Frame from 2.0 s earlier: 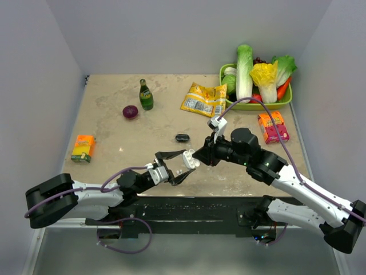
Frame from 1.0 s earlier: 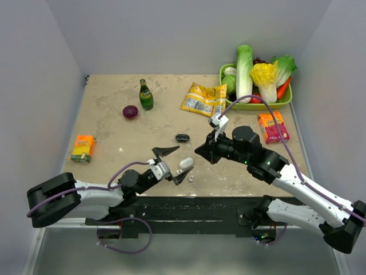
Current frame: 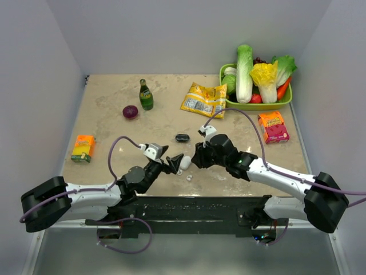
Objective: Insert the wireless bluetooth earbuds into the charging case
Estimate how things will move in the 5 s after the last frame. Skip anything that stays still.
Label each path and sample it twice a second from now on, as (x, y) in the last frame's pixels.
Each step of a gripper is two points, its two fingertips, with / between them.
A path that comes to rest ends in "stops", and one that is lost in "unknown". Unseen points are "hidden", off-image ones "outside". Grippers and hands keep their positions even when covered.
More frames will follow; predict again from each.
white charging case: (185, 163) (185, 163) (184, 162) (184, 162) (182, 161) (178, 155) (179, 153) (180, 152) hidden hidden hidden
robot's left gripper: (169, 146)/(182, 153) (169, 157)/(172, 158) (168, 159)/(171, 160) (167, 159)/(171, 160) (167, 158)/(170, 159) (162, 157)/(167, 158) (152, 157)/(169, 159) (170, 149)/(189, 152) (176, 149)/(195, 150) (171, 151)/(190, 153) (170, 153)/(188, 154)
robot's right gripper: (192, 160)/(196, 158) (195, 164)/(195, 164) (190, 157)/(190, 157) (191, 159)/(191, 159) (186, 167)/(186, 167) (178, 161)/(178, 161) (175, 154)/(183, 151) (199, 141)/(212, 138) (207, 144)/(221, 140) (209, 145)/(223, 142) (211, 146)/(225, 143)

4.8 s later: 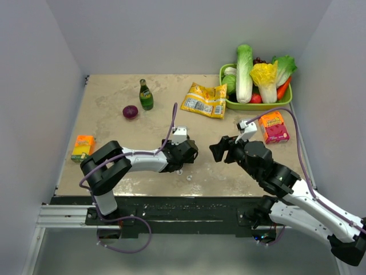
white charging case: hidden hidden hidden hidden hidden hidden (176, 145) (177, 164) (181, 166) (186, 168) (185, 167)
robot's left gripper: (170, 153)/(188, 154) (171, 152)/(188, 153) (171, 152)/(188, 152) (171, 152)/(188, 152) (172, 153)/(188, 153) (170, 154)/(184, 155) (170, 142)/(184, 149) (179, 161)/(186, 176) (183, 160)/(189, 176) stops
robot's right gripper: (210, 146)/(224, 142) (212, 145)/(225, 142) (211, 146)/(225, 143) (212, 147)/(226, 144) (212, 147)/(226, 144) (212, 147)/(226, 144) (205, 143)/(219, 139) (190, 150)/(202, 141) (186, 161)/(196, 153) (182, 166)/(191, 158) (183, 167)/(192, 160)

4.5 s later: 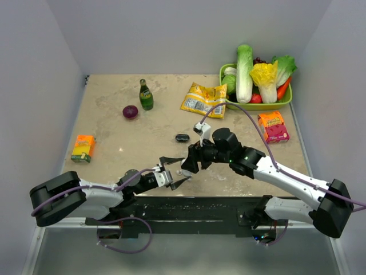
white charging case: (186, 168) (185, 167) (185, 166) (184, 166) (184, 166) (184, 166) (185, 165) (185, 165) (185, 165) (188, 160) (190, 158)
robot's left gripper: (185, 159)/(191, 176) (184, 158)/(191, 174) (183, 157)/(190, 174) (182, 158)/(189, 174) (182, 157)/(189, 173) (182, 157)/(189, 173) (181, 157)/(189, 173) (181, 157)/(189, 173) (182, 156)/(190, 172) (184, 151)/(192, 167) (181, 147)/(193, 166)
robot's right gripper: (182, 166)/(191, 159) (183, 167)/(192, 160) (184, 166)/(193, 159) (187, 163)/(196, 157) (187, 159)/(195, 154) (186, 160)/(192, 156) (187, 160)/(192, 157) (186, 161)/(189, 160) (190, 159)/(190, 159) (191, 155)/(192, 154) (193, 153)/(193, 152)

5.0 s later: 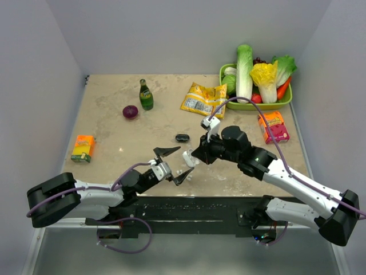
robot's left gripper: (181, 147)/(193, 167) (177, 147)/(190, 163) (188, 162)/(192, 180) (194, 164)/(196, 178) (195, 165)/(197, 179) (196, 170)/(197, 176) (196, 167)/(197, 178) (196, 167)/(198, 176) (196, 164)/(197, 175) stops
robot's right gripper: (193, 153)/(193, 152) (195, 151)/(195, 150) (197, 151)/(198, 151) (192, 160)/(193, 160) stops

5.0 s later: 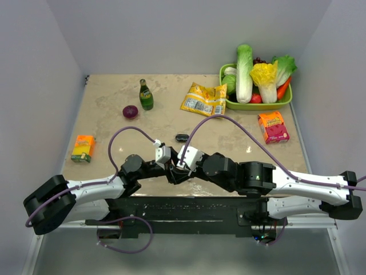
white charging case: hidden hidden hidden (184, 165) (175, 163) (160, 159) (162, 158) (162, 157) (160, 157) stops
robot's left gripper: (195, 163)/(197, 173) (196, 167)/(197, 173) (196, 167)/(197, 173) (194, 165)/(194, 171) (180, 163)/(181, 169) (167, 157)/(169, 163) (169, 156)/(171, 163) (168, 156)/(170, 162) (166, 155)/(168, 162) stops
robot's right gripper: (192, 160)/(192, 160) (192, 160)/(192, 160) (191, 160)/(192, 160) (188, 164)/(193, 155) (213, 136)/(227, 130) (194, 167)/(201, 162) (189, 182)/(192, 179) (182, 177)/(185, 174) (177, 177)/(181, 173) (173, 175)/(177, 171) (171, 172)/(176, 167)

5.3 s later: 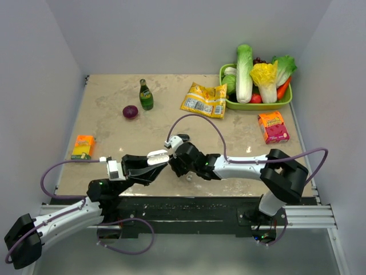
white earbud: (189, 178) (189, 178) (189, 178) hidden hidden hidden hidden hidden (190, 174) (192, 172) (195, 169)
robot's right gripper: (172, 168)/(178, 162) (178, 173)/(182, 169) (185, 173)/(191, 169) (186, 178)/(190, 174) (181, 181)/(186, 177) (185, 180)/(189, 176) (185, 176)/(189, 172) (188, 185)/(188, 185) (191, 177)/(191, 177) (193, 172)/(200, 169) (197, 163)/(205, 161)

